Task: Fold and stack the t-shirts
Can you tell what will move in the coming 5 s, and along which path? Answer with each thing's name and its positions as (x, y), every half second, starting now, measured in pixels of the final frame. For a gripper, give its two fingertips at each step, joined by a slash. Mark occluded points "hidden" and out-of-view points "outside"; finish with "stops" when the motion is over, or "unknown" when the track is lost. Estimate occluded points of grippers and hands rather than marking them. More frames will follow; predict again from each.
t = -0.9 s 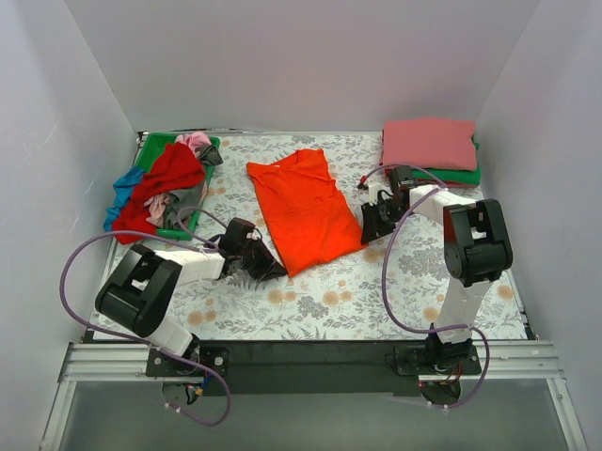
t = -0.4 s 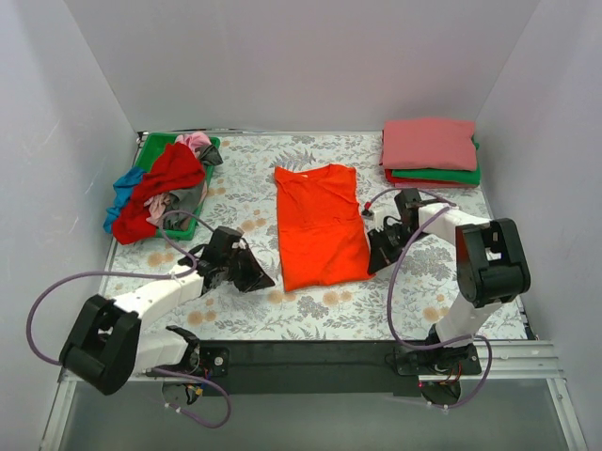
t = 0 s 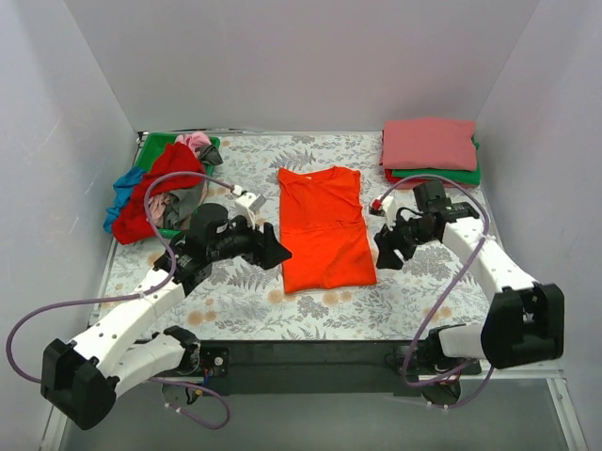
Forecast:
orange t-shirt: (324, 228) (324, 228) (324, 228) (324, 228) (319, 253) (319, 241) (317, 223) (313, 218) (309, 216) stops
robot's left gripper: (276, 245)/(292, 255) (286, 284)/(290, 309) (289, 271)/(294, 291) (290, 276)/(291, 279) (295, 311)/(295, 314) (286, 262)/(287, 265) (277, 215)/(278, 217) (271, 209)/(274, 212) (230, 179)/(256, 177) (234, 209)/(258, 209) (238, 231)/(260, 235)
robot's right gripper: (376, 266)/(384, 250) (370, 294)/(365, 266) (368, 288)/(365, 264) (361, 277)/(361, 277) (370, 303)/(370, 303) (350, 223)/(350, 223) (335, 178)/(335, 178) (326, 177)/(326, 177) (318, 175)/(336, 162) (329, 200)/(345, 195) (318, 201)/(326, 199)

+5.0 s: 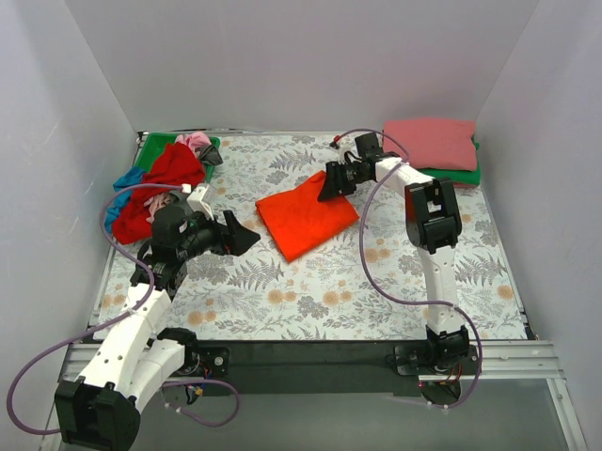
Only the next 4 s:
orange t-shirt: (308, 215) (315, 213) (346, 178) (368, 157) (379, 144) (396, 127) (411, 125) (419, 130) (425, 136)
robot's left gripper: (238, 231)/(260, 235) (239, 238)/(260, 243) (241, 239)/(261, 246) (242, 239)/(262, 247) stops
robot's right gripper: (318, 201)/(326, 199) (325, 202)/(325, 202) (355, 151)/(355, 151) (373, 131)/(373, 131) (389, 118)/(389, 118) (411, 102)/(411, 102) (431, 99)/(431, 99) (439, 112)/(439, 112) (438, 121)/(459, 110)

